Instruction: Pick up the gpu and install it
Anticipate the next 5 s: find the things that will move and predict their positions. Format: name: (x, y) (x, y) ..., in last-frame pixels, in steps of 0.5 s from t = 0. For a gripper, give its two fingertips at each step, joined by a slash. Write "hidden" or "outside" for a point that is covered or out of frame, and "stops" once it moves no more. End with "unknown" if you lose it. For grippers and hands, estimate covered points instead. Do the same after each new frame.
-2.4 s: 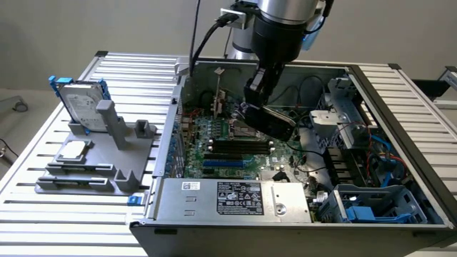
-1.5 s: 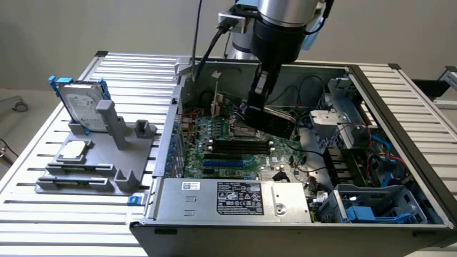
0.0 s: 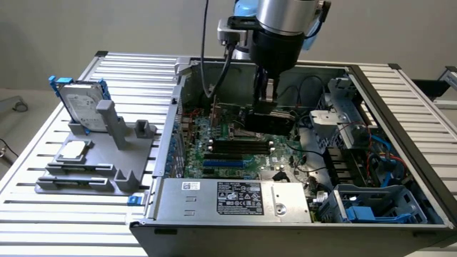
black graphics card: (253, 119) (251, 121) (248, 122) (244, 124) (240, 127) (235, 129) (232, 132) (231, 134) (229, 138) (227, 141) (227, 142)
gripper: (255, 113)/(256, 119) (255, 115)/(256, 121) (249, 117)/(250, 123) (238, 118)/(239, 124) (234, 121)/(235, 127) (234, 123)/(234, 129) (234, 125)/(234, 131) (233, 129)/(233, 135) (231, 132)/(231, 138) (229, 135)/(229, 141) (228, 136)/(229, 142)

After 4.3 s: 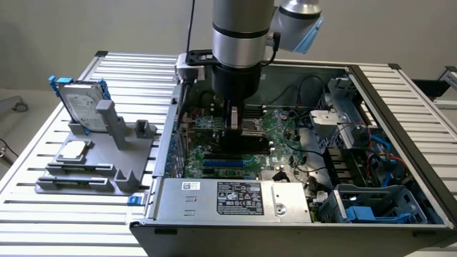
black graphics card: (228, 141) (227, 141) (226, 142) (225, 143) (224, 144) (223, 146) (222, 147) stops
gripper: (230, 134)/(230, 140) (228, 136)/(229, 142) (228, 136)/(228, 142) (228, 138)/(228, 144) (226, 140)/(227, 146) (226, 141)/(226, 147) (226, 142)/(226, 148) stops

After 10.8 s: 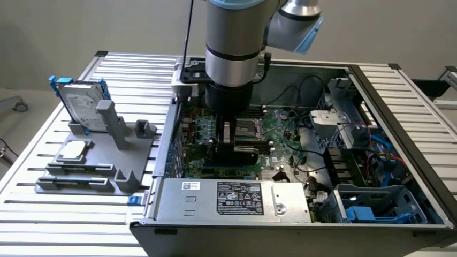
gripper: (223, 143)/(223, 155) (223, 138)/(223, 150) (223, 140)/(223, 145) stops

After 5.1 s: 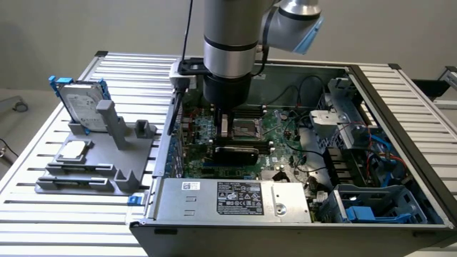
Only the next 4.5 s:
gripper: (221, 143)/(221, 143) (221, 143)/(221, 143) (221, 143)/(221, 144) (220, 144)/(220, 144) (220, 144)/(220, 145) (220, 145)/(220, 145) (220, 140)/(220, 141) (216, 138)/(216, 139) (210, 138)/(210, 138) (205, 138)/(205, 138)

